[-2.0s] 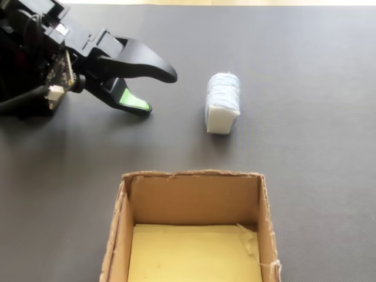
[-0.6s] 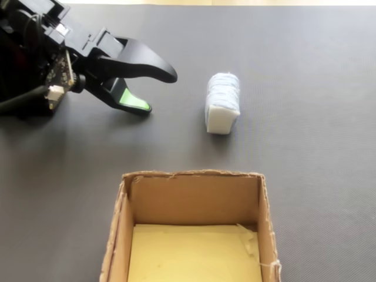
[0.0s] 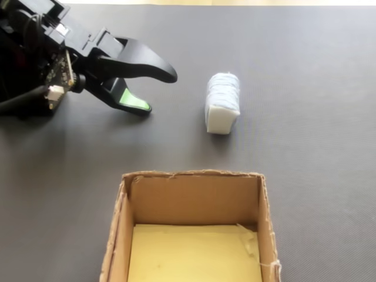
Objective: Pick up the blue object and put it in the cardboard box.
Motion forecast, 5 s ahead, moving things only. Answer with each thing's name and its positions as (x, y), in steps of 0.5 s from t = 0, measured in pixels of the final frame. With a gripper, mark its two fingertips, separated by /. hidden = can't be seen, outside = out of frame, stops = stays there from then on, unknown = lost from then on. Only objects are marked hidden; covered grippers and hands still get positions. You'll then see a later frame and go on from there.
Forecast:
light blue yarn-wrapped block: (223, 103) (223, 103) (223, 103) (223, 103) (223, 103) (223, 103) (223, 103) (223, 103) (223, 103) (223, 103) (211, 107)
black gripper with green pad: (175, 79)/(149, 110) (175, 79)/(149, 110) (175, 79)/(149, 110) (175, 79)/(149, 110) (175, 80)/(149, 110) (182, 74)/(155, 103) (195, 71)/(164, 98) (211, 71)/(174, 94) (226, 72)/(184, 89) (237, 88)/(192, 100) (234, 103)/(196, 112)

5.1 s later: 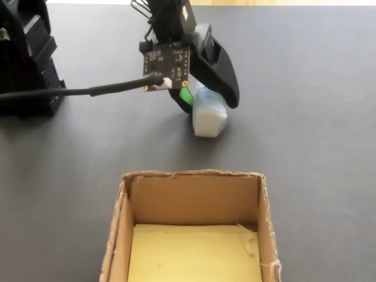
light blue yarn-wrapped block: (209, 107) (210, 110) (197, 97) (183, 85) (174, 81) (181, 110) (177, 143) (176, 186) (186, 218) (174, 222) (172, 223)
black gripper with green pad: (234, 105)/(196, 113) (235, 109)/(205, 112) (223, 92)/(197, 103) (211, 76)/(190, 93) (203, 69)/(185, 92) (213, 104)/(193, 124) (216, 135)/(200, 155) (214, 142)/(204, 168) (222, 100)/(210, 132) (237, 17)/(223, 59) (221, 20)/(203, 60)

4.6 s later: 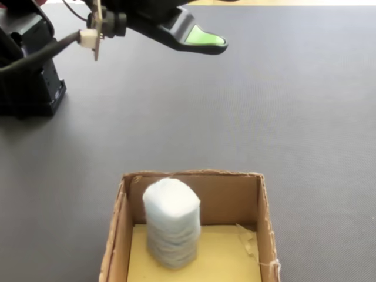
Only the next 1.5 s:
black gripper with green pad: (240, 0)/(225, 44) (216, 26)/(198, 64) (193, 51)/(170, 85) (179, 66)/(154, 97)

